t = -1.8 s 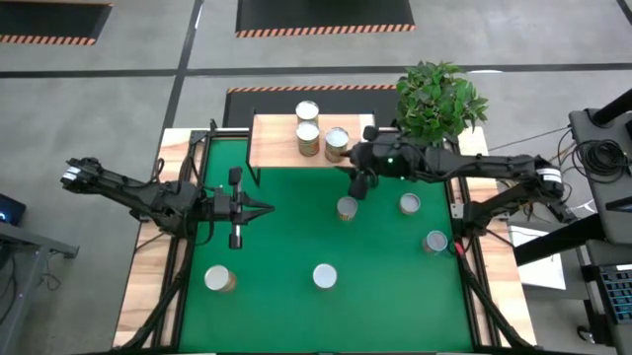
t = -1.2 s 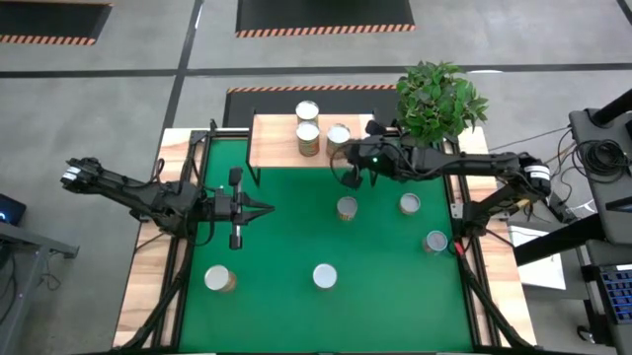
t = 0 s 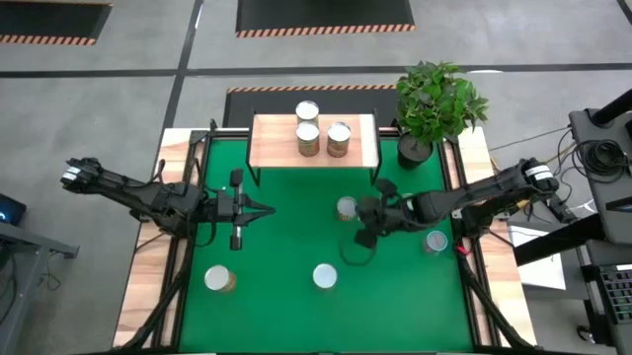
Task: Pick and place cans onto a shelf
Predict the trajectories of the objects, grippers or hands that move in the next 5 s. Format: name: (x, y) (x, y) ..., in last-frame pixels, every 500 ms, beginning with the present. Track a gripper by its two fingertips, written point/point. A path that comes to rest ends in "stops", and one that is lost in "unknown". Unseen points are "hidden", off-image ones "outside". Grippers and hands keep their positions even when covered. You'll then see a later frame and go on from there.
orange-labelled tin can: (338, 140) (338, 140) (338, 140) (338, 140) (338, 140) hidden (342, 130) (340, 125) (335, 121) stops
robot's left gripper: (274, 210)/(274, 210) (274, 209)/(274, 209) (269, 202)/(269, 202) (262, 195)/(262, 195) stops
robot's right gripper: (355, 209)/(355, 209) (348, 216)/(348, 216) (340, 193)/(340, 193) (342, 144)/(342, 144) (340, 145)/(340, 145) (348, 132)/(348, 132) (346, 119)/(346, 119) (342, 115)/(342, 115) (337, 111)/(337, 111) (338, 109)/(338, 109) (330, 122)/(330, 122)

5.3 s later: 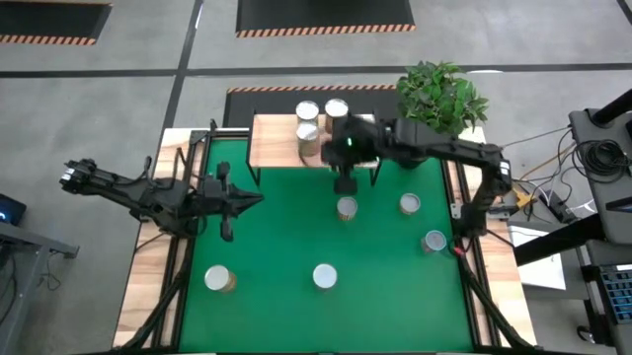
robot's left gripper: (263, 198)/(263, 198) (279, 225)/(279, 225) (289, 239)/(289, 239) (296, 273)/(296, 273) (308, 286)/(308, 286) (315, 282)/(315, 282) (313, 270)/(313, 270) (307, 278)/(307, 278) (311, 285)/(311, 285) (313, 275)/(313, 275) (313, 274)/(313, 274)
robot's right gripper: (323, 162)/(323, 162) (330, 220)/(330, 220) (339, 251)/(339, 251) (350, 262)/(350, 262) (338, 260)/(338, 260) (336, 267)/(336, 267) (340, 280)/(340, 280) (346, 279)/(346, 279) (345, 283)/(344, 267) (337, 283)/(337, 260) (327, 285)/(326, 263)

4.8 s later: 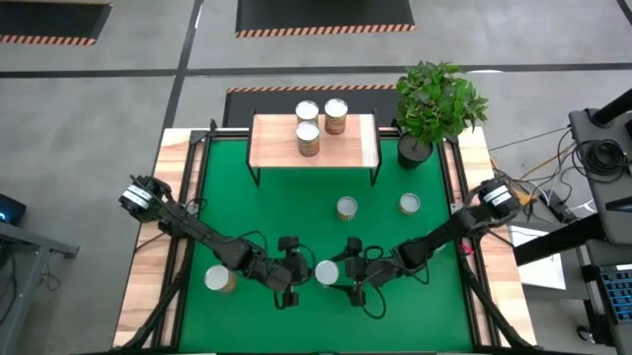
green-labelled tin can: (327, 274) (326, 276) (331, 243) (339, 186) (342, 150) (339, 145) (336, 140) (338, 142) (336, 141) stops
robot's left gripper: (313, 273)/(313, 273) (313, 274)/(313, 274) (306, 268)/(306, 268) (298, 240)/(298, 240) (297, 239)/(297, 239) (296, 234)/(296, 234) stops
robot's right gripper: (329, 284)/(329, 262) (326, 287)/(325, 266) (333, 275)/(333, 254) (340, 194)/(349, 175) (336, 148)/(347, 134) (330, 144)/(342, 129) (330, 142)/(344, 126) (335, 145)/(347, 127) (343, 161)/(347, 154) (342, 146)/(342, 146) (342, 145)/(342, 145)

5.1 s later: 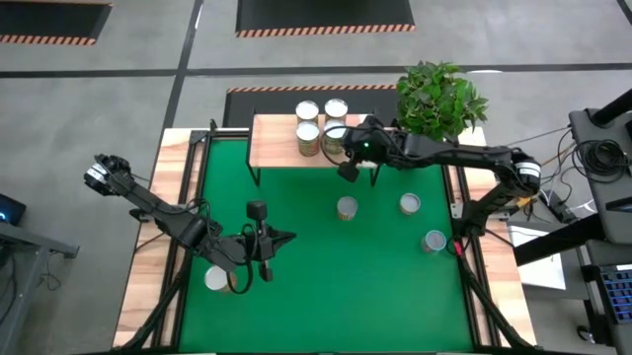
robot's left gripper: (295, 235)/(295, 235) (298, 225)/(298, 225) (312, 175)/(312, 175) (311, 159)/(311, 159) (307, 150)/(307, 150) (311, 157)/(311, 157) (310, 146)/(310, 146) (312, 152)/(312, 152) (282, 131)/(282, 131) (293, 132)/(293, 132) (296, 133)/(296, 133)
robot's right gripper: (342, 145)/(342, 145) (337, 154)/(337, 154) (343, 167)/(343, 167) (344, 169)/(344, 169) (345, 172)/(345, 172) (345, 172)/(345, 172) stops

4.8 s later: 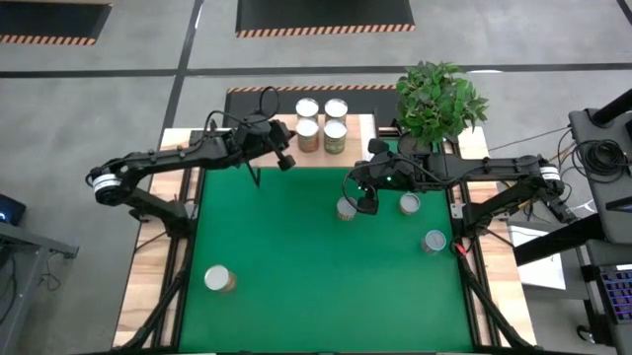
robot's left gripper: (295, 133)/(295, 133) (293, 136)/(293, 136) (302, 174)/(302, 174) (298, 188)/(298, 188) (297, 189)/(297, 189) (297, 189)/(297, 189) (297, 189)/(297, 189) (296, 191)/(296, 191) (296, 206)/(296, 206) (283, 224)/(283, 224) (248, 265)/(248, 265)
robot's right gripper: (348, 176)/(348, 176) (348, 176)/(348, 176) (348, 175)/(348, 175) (332, 140)/(332, 140) (330, 130)/(330, 130) (334, 131)/(334, 131) (334, 129)/(334, 129) (335, 153)/(335, 153) (345, 219)/(345, 219) (333, 244)/(333, 244) (345, 235)/(345, 235)

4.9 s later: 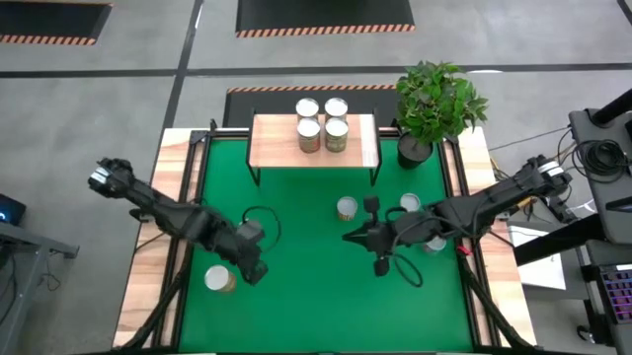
tan-labelled tin can: (220, 279) hidden hidden hidden hidden (294, 228) (296, 188) (297, 149) (292, 151) stops
robot's left gripper: (257, 264)/(257, 264) (222, 278)/(231, 284) (203, 271)/(226, 284) (206, 273)/(227, 286) (214, 277)/(232, 289) (277, 214)/(289, 234) (298, 150)/(307, 169) (287, 143)/(297, 162) (284, 135)/(296, 154) (289, 133)/(297, 154) (270, 140)/(270, 141)
robot's right gripper: (342, 237)/(342, 237) (353, 231)/(353, 231) (354, 233)/(354, 233) stops

